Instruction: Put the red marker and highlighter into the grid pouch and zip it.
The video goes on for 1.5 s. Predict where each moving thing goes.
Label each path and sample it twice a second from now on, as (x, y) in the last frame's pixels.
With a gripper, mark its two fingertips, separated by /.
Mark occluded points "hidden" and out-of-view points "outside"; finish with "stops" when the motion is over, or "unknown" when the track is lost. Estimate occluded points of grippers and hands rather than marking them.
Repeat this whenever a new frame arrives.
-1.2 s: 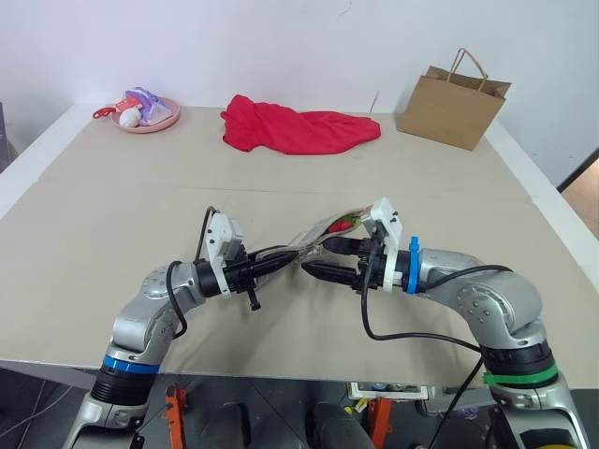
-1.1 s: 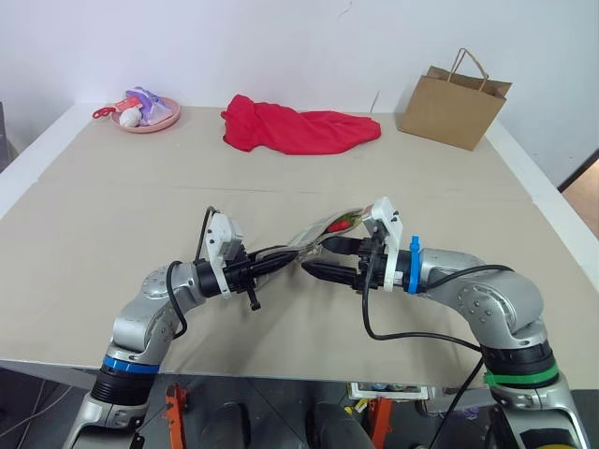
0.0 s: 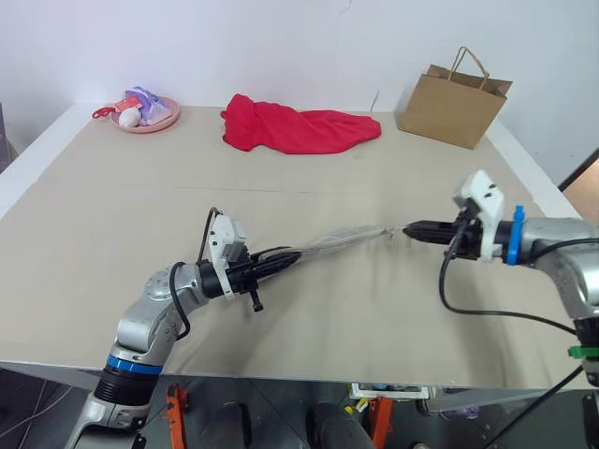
grey grid pouch: (328, 244) (326, 252) (323, 267) (320, 278)
left gripper: (299, 250)/(302, 254) (301, 254)/(302, 271) (300, 260)/(298, 295) (293, 259)/(294, 301)
right gripper: (402, 231)/(404, 228) (416, 237)/(426, 228) (428, 259)/(447, 241) (435, 272)/(460, 247)

